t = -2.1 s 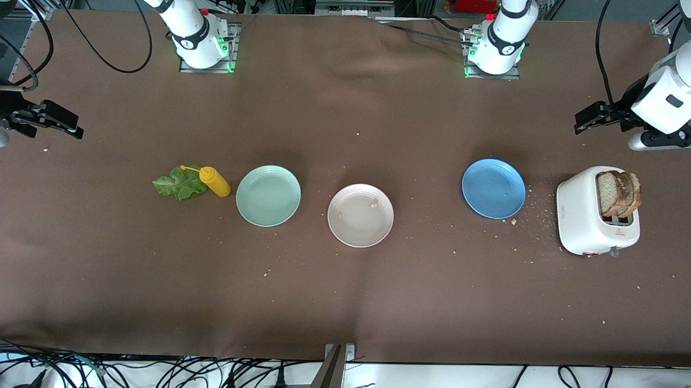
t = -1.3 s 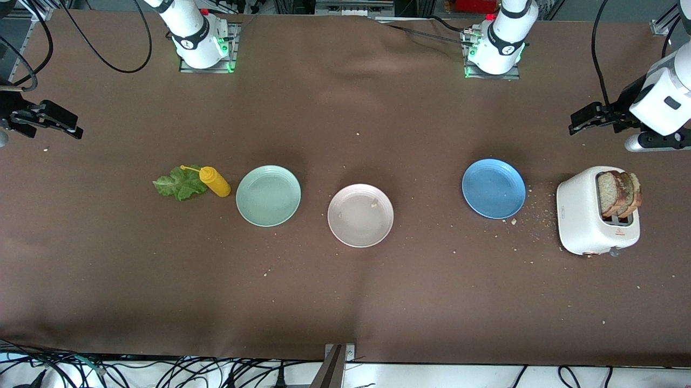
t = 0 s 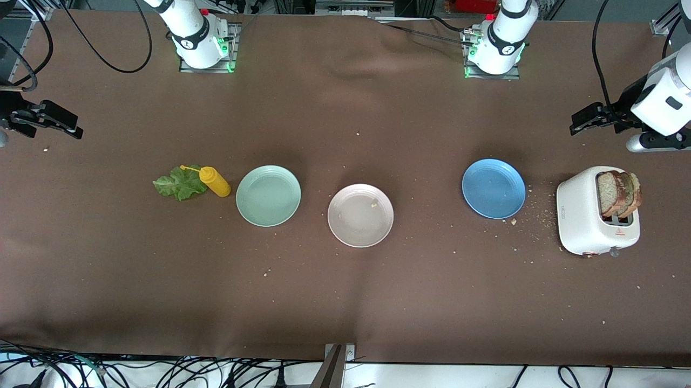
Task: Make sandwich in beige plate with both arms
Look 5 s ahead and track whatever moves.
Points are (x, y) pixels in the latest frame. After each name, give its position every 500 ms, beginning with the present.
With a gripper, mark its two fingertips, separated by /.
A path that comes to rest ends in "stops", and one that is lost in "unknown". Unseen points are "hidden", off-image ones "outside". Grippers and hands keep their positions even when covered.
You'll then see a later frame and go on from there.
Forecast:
robot's left gripper: (572, 131)/(613, 129) (572, 131)/(613, 129) (572, 131)/(613, 129) (572, 131)/(613, 129) (572, 131)/(613, 129) (572, 132)/(613, 130) (572, 132)/(613, 130) (573, 130)/(614, 128) (569, 128)/(609, 126) (586, 134)/(625, 128) (594, 157)/(632, 150)
robot's right gripper: (36, 134)/(79, 135) (36, 134)/(79, 135) (36, 134)/(79, 135) (36, 134)/(79, 135) (42, 132)/(84, 133) (42, 134)/(84, 136) (42, 132)/(85, 133) (42, 132)/(85, 133) (42, 132)/(85, 133) (43, 130)/(86, 131) (50, 121)/(92, 122)

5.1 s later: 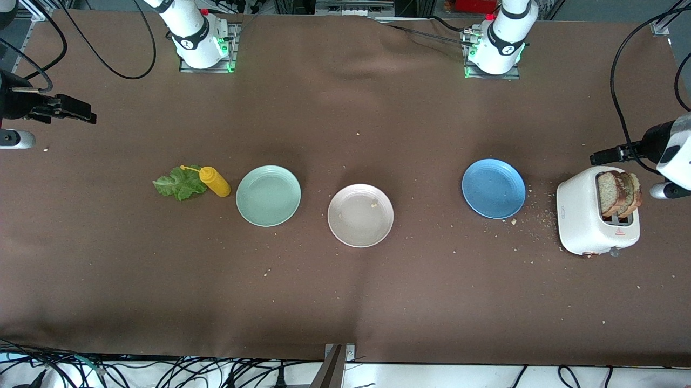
bread slice: (612, 194) (612, 194) (612, 194) (612, 194) (612, 194) (612, 194) (614, 191) (617, 187) (540, 187) (441, 191) (392, 200)
robot's left gripper: (593, 159)/(630, 152) (593, 181)/(628, 172) (593, 193)/(628, 188) (589, 198)/(624, 195) (596, 196)/(632, 194) (596, 198)/(623, 196) (607, 195)/(611, 195) (624, 185)/(629, 184) (556, 175)/(558, 175) (442, 192)/(444, 192) (395, 199)/(397, 199)
robot's right gripper: (52, 120)/(93, 120) (66, 127)/(105, 124) (78, 166)/(107, 148) (106, 184)/(120, 154) (136, 191)/(141, 160) (169, 187)/(169, 157) (196, 189)/(195, 161) (206, 199)/(207, 171) (215, 199)/(215, 171) (223, 193)/(223, 175) (221, 190)/(221, 185)

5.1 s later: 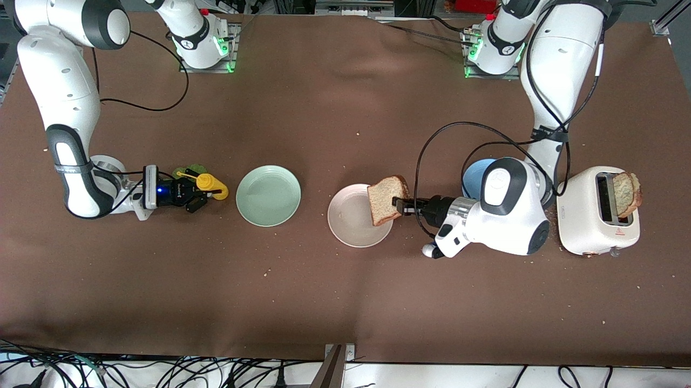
yellow mustard bottle: (212, 185) (198, 188) (174, 185) (169, 188) (186, 194) (220, 201) (261, 190) (286, 180) (292, 176) (306, 183) (303, 185)
bread slice: (388, 200) (365, 206) (356, 208) (359, 211) (363, 214) stops
robot's left gripper: (392, 200)/(394, 200) (368, 206)/(370, 206) (359, 207)/(361, 207) (354, 208)/(367, 206) (368, 217)/(391, 214) (415, 219)/(442, 216) (476, 204)/(509, 200) (547, 193)/(582, 184) (577, 179)/(616, 168) (576, 179)/(615, 168) (569, 180)/(606, 167)
robot's right gripper: (221, 190)/(220, 185) (209, 190)/(209, 187) (185, 185)/(184, 182) (174, 184)/(173, 181) (184, 187)/(183, 184) (223, 197)/(223, 194) (245, 187)/(246, 183) (273, 176)/(274, 173) (282, 175)/(284, 173) (296, 181)/(297, 179) (292, 185)/(294, 183)

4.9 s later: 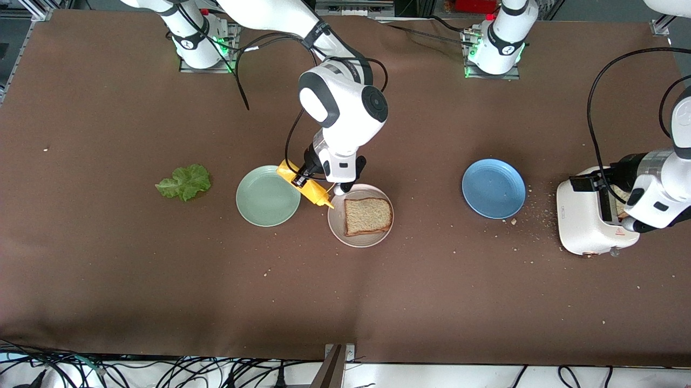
yellow mustard bottle: (304, 184) (300, 189) (296, 198) (267, 209) (233, 196) (199, 184) (206, 184) (216, 185) stops
robot's left gripper: (572, 179)/(609, 167) (562, 182)/(598, 166) (566, 178)/(604, 171) (574, 181)/(614, 180) (577, 182)/(617, 181) stops
robot's right gripper: (293, 184)/(295, 182) (289, 189)/(291, 186) (290, 192)/(292, 190) (248, 205)/(250, 202) (206, 196)/(207, 193) (199, 185)/(199, 182) (217, 186)/(216, 183) (224, 187)/(224, 185) (215, 200)/(214, 179) (166, 201)/(163, 171) (143, 205)/(146, 176)

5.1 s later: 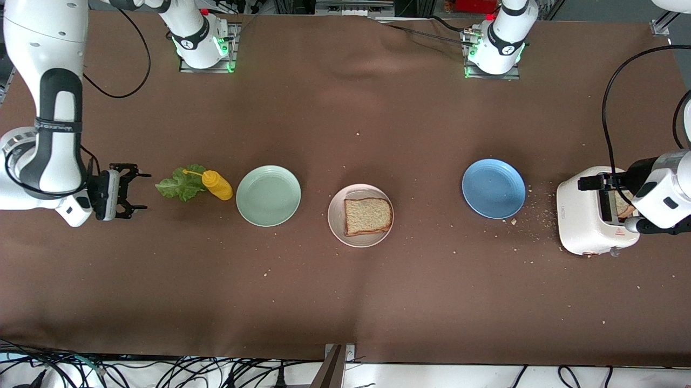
green lettuce leaf: (185, 182) (185, 182) (185, 181) (183, 184) (173, 194) (153, 198) (196, 197) (286, 205) (349, 215) (357, 224) (356, 226)
robot's right gripper: (144, 205)/(148, 176) (158, 201)/(166, 174) (170, 193)/(177, 172) (176, 187)/(176, 185) (159, 199)/(159, 197) (138, 202)/(138, 201) (179, 192)/(180, 191) (270, 196)/(271, 195) (343, 203)/(344, 203) (344, 212)/(353, 208) (321, 207)/(349, 197)

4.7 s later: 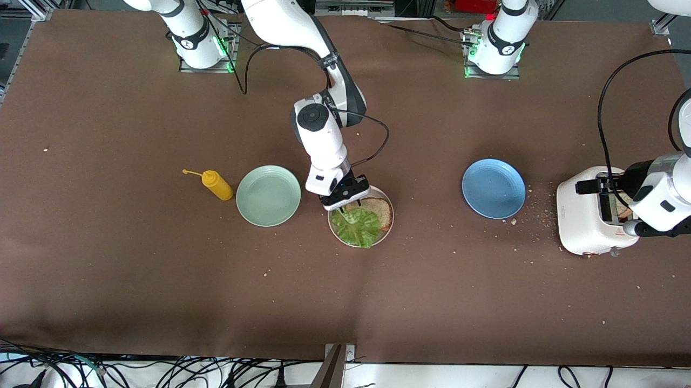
bread slice: (625, 194) (625, 194) (625, 194) (625, 194) (625, 194) (630, 192) (588, 187) (526, 179) (424, 184) (357, 195) (345, 202)
robot's left gripper: (578, 188)/(616, 185) (578, 188)/(617, 185) (594, 201)/(630, 199) (616, 206)/(651, 207) (617, 209)/(646, 211) (622, 202)/(627, 203) (647, 193)/(651, 194) (576, 184)/(579, 184) (419, 192)/(422, 193) (354, 204)/(356, 204) (346, 208)/(349, 208)
robot's right gripper: (342, 211)/(357, 204) (303, 208)/(334, 198) (216, 195)/(252, 188) (199, 195)/(235, 186) (155, 183)/(195, 174) (102, 162)/(143, 157) (78, 140)/(119, 137) (75, 128)/(117, 126) (100, 122)/(140, 118) (116, 123)/(156, 117) (118, 123)/(158, 116)

